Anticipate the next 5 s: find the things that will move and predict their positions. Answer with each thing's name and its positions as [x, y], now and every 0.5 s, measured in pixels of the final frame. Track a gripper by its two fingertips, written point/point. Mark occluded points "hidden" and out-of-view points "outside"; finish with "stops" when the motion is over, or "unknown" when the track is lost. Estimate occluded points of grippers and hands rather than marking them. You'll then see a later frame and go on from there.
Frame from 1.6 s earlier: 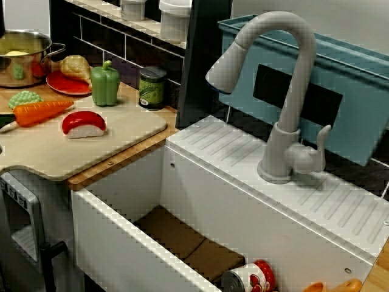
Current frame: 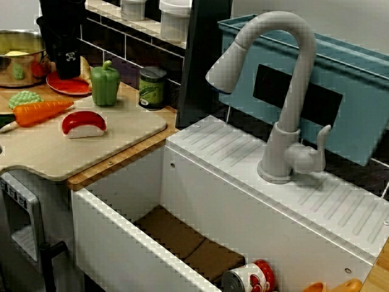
black robot gripper: [69, 77]/[53, 60] [72, 95]/[56, 77] [75, 113]/[59, 94] [78, 122]/[62, 101] [82, 124]/[66, 103] [84, 125]/[68, 105] [85, 127]/[69, 106] [86, 128]/[70, 108] [86, 130]/[72, 111] [87, 132]/[73, 114] [88, 134]/[75, 117]

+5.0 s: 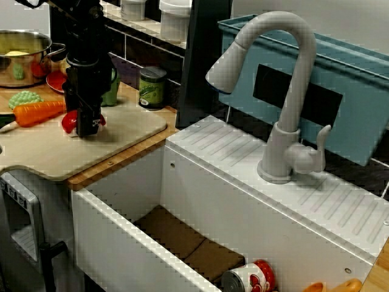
red and white toy sushi: [83, 123] [72, 99] [61, 75] [49, 64] [58, 74] [69, 71] [72, 73] [70, 82] stops
black robot gripper: [88, 134]/[75, 117] [77, 109]/[63, 93] [66, 84]/[52, 69] [55, 72]/[39, 58] [64, 82]/[47, 68] [76, 78]/[59, 65] [80, 80]/[61, 66] [79, 86]/[57, 71] [76, 75]/[55, 63] [66, 74]/[46, 62] [56, 78]/[38, 65]

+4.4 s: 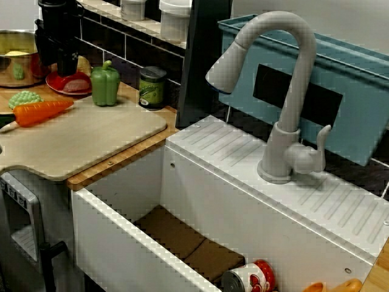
orange toy carrot: [36, 113] [36, 113] [36, 113] [36, 113] [36, 113] [36, 113] [36, 113] [36, 113] [36, 113] [34, 113] [31, 94]
black robot gripper: [67, 76]/[47, 64] [58, 76]/[39, 64] [48, 83]/[31, 69] [45, 91]/[28, 76] [45, 102]/[27, 87] [47, 105]/[29, 90] [48, 110]/[29, 94] [50, 116]/[31, 100] [49, 119]/[32, 104] [46, 120]/[33, 108] [42, 102]/[28, 90]

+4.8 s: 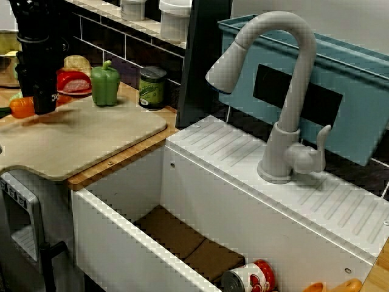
orange toy carrot: [33, 106] [27, 77] [18, 47] [14, 40] [10, 32] [10, 44] [9, 54] stops
black robot gripper: [44, 114]/[31, 102] [38, 85]/[24, 73] [29, 54]/[13, 44] [22, 45]/[8, 37] [16, 36]/[2, 30] [22, 39]/[2, 32] [25, 35]/[3, 29] [29, 47]/[7, 41] [43, 56]/[19, 47] [48, 59]/[26, 49] [58, 66]/[37, 55]

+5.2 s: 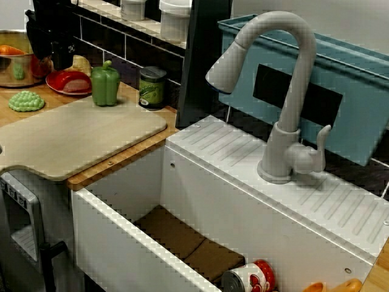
black robot gripper: [63, 69]/[41, 58] [69, 68]/[48, 57] [77, 70]/[55, 60] [78, 68]/[62, 60] [75, 71]/[74, 62] [75, 77]/[85, 66] [76, 80]/[89, 68] [77, 82]/[93, 70] [77, 83]/[92, 71] [75, 78]/[86, 66] [75, 70]/[68, 63]

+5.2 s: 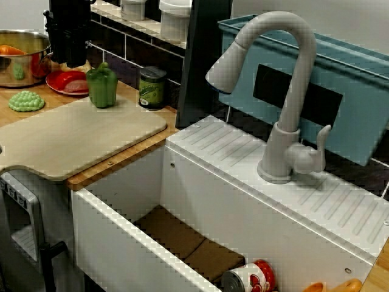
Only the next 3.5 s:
black robot gripper: [75, 67]/[61, 62] [85, 71]/[63, 62] [94, 76]/[72, 64] [99, 73]/[77, 62] [104, 68]/[81, 57] [111, 72]/[89, 62] [110, 76]/[90, 66] [109, 80]/[92, 70]

